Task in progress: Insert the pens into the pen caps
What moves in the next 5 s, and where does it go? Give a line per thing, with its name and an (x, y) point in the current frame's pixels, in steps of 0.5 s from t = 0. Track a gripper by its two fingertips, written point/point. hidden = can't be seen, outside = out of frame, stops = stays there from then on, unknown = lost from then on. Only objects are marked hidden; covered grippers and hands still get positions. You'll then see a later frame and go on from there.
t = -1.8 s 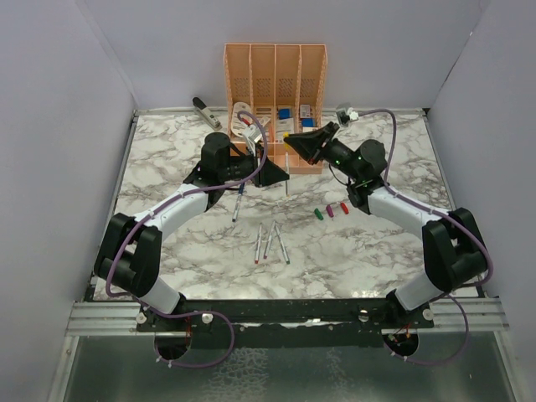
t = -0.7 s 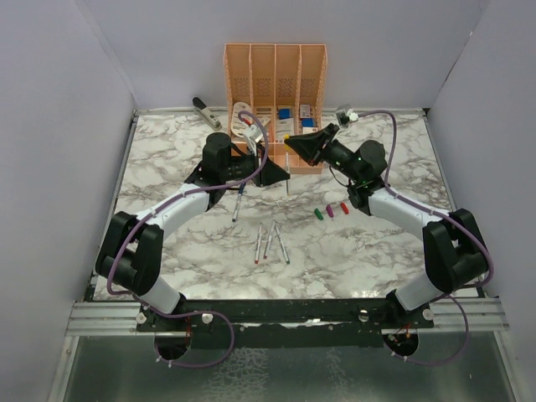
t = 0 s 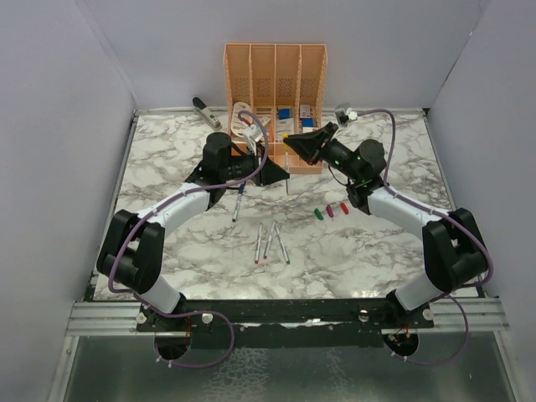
white pen with yellow end: (287, 174) (287, 174) (287, 174) (287, 174) (286, 172) (284, 169) (279, 166) (271, 167) (254, 184) (247, 196) (245, 202)
yellow pen cap: (286, 142) (286, 142) (286, 143) (285, 145) (284, 147) (282, 148) (277, 146) (268, 147) (254, 166) (250, 178) (250, 185)
robot's left gripper: (289, 173)/(289, 174) (289, 173)/(289, 173) (289, 173)/(289, 173) (287, 172)/(287, 172) (286, 170)/(286, 170) (284, 167)/(285, 167) (279, 163)/(279, 163) (271, 162)/(271, 162) (252, 192)/(253, 192) (247, 198)/(247, 198) (243, 202)/(249, 203)
robot's right gripper: (285, 138)/(286, 137) (285, 140)/(286, 139) (285, 140)/(286, 139) (285, 141)/(286, 140) (283, 147)/(284, 146) (282, 149)/(283, 148) (275, 148)/(276, 147) (269, 158)/(274, 155) (280, 144)/(287, 141) (286, 146)/(294, 143) (286, 147)/(294, 144)

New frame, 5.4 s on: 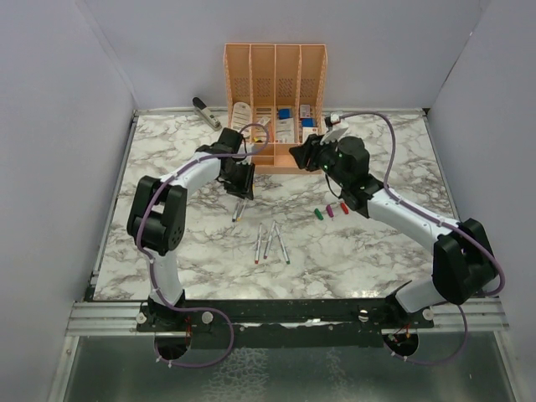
robot's left gripper: (246, 197)/(252, 198) (251, 214)/(258, 216) (260, 233)/(267, 235) (259, 236)/(268, 237) (254, 242)/(261, 244) (255, 242)/(263, 244) (253, 240)/(261, 242) (251, 237)/(256, 239) (250, 244)/(255, 245) stops
robot's right gripper: (291, 149)/(301, 146) (307, 156)/(326, 158) (315, 164)/(333, 167) (317, 171)/(335, 174) stops

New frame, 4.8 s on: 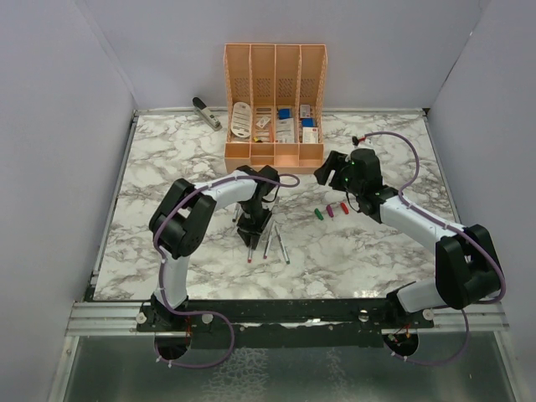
robot's left gripper: (250, 246)/(255, 248) (250, 246)/(255, 248) (250, 246)/(256, 248) (250, 244)/(256, 246) (255, 229)/(261, 231) (254, 229)/(260, 232) (245, 237)/(251, 240) (245, 239)/(250, 242) (241, 248)/(245, 250) (243, 245)/(249, 247) (247, 244)/(248, 244)

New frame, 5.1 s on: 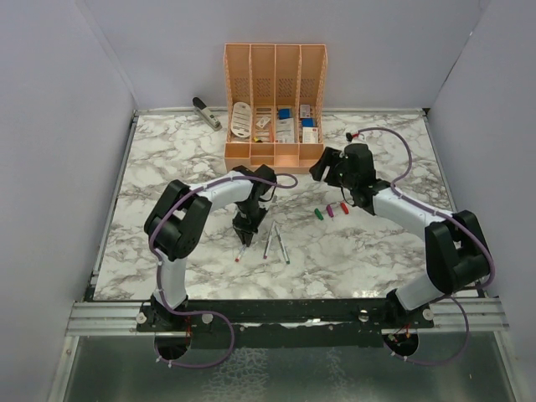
white pen with red end: (245, 244) (259, 217) (272, 191) (281, 183) (278, 186) (279, 186) (277, 184) (279, 186) (286, 185) (296, 184) (298, 183)
red pen cap: (344, 208) (344, 208) (344, 208) (344, 208) (343, 209) (341, 209) (339, 208) (335, 196) (318, 158) (302, 137) (299, 145)
robot's left gripper: (247, 244)/(248, 244) (260, 212)/(261, 213) (275, 190)/(276, 190) (283, 183)/(284, 183) (280, 186)/(281, 186) (281, 187)/(282, 187) (278, 184)/(279, 184) (281, 186)/(281, 187) (287, 189)/(287, 189) (297, 186)/(297, 186) (300, 184)/(300, 184)
robot's right gripper: (312, 169)/(330, 173) (325, 188)/(345, 190) (334, 205)/(353, 207) (336, 204)/(350, 206) (341, 209)/(345, 210) (338, 206)/(345, 207) (339, 206)/(342, 207) (335, 194)/(338, 195) (316, 140)/(318, 140) (301, 134)/(303, 133) (299, 142)/(300, 141)

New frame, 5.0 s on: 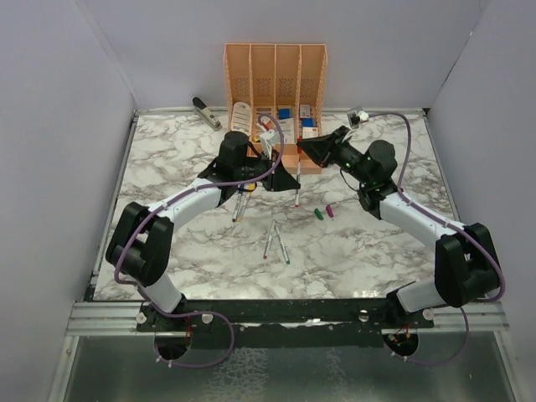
white pen with red end: (298, 183) (298, 183) (298, 182) (298, 182) (298, 181) (298, 179) (297, 177) (294, 175) (291, 174) (286, 170) (273, 146)
red pen cap: (299, 145) (299, 147) (299, 148) (299, 149) (298, 150) (298, 151) (296, 155) (293, 156) (290, 155) (285, 151) (268, 128)
robot's left gripper: (300, 184)/(300, 184) (299, 183)/(300, 183) (299, 182)/(300, 182) (299, 182)/(300, 183) (300, 182)/(300, 182) (299, 179)/(300, 179) (299, 176)/(300, 177) (293, 171)/(294, 171) (291, 172)/(291, 172) (286, 168)/(287, 168) (274, 145)/(275, 145)
robot's right gripper: (299, 142)/(300, 141) (299, 143)/(301, 142) (299, 145)/(300, 144) (298, 145)/(300, 144) (298, 146)/(299, 145) (298, 147)/(299, 145) (295, 153)/(297, 152) (292, 152)/(294, 151) (287, 155)/(289, 154) (285, 159)/(287, 158) (282, 193)/(283, 192)

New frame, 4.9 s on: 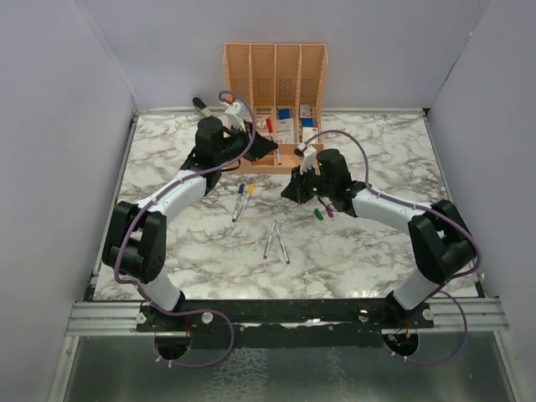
white pen with red end: (275, 143) (258, 166) (252, 199) (256, 203) (262, 206) (264, 206) hidden hidden hidden hidden (264, 206)
red pen cap: (270, 125) (259, 148) (255, 182) (262, 187) (268, 192) (271, 193) hidden hidden hidden hidden hidden
robot's left gripper: (275, 143)/(275, 143) (259, 165)/(260, 166) (253, 200)/(254, 200) (256, 207)/(257, 207) (254, 205)/(259, 206) (257, 194)/(261, 195) (265, 222)/(270, 223) (273, 233)/(278, 234) (269, 234)/(275, 235) (265, 239)/(272, 241) (266, 238)/(273, 241)
robot's right gripper: (282, 194)/(283, 193) (291, 173)/(293, 173) (305, 159)/(307, 159) (310, 157)/(312, 156) (312, 160)/(314, 160) (312, 161)/(331, 163) (329, 166)/(342, 171) (334, 172)/(347, 175) (336, 176)/(349, 180) stops

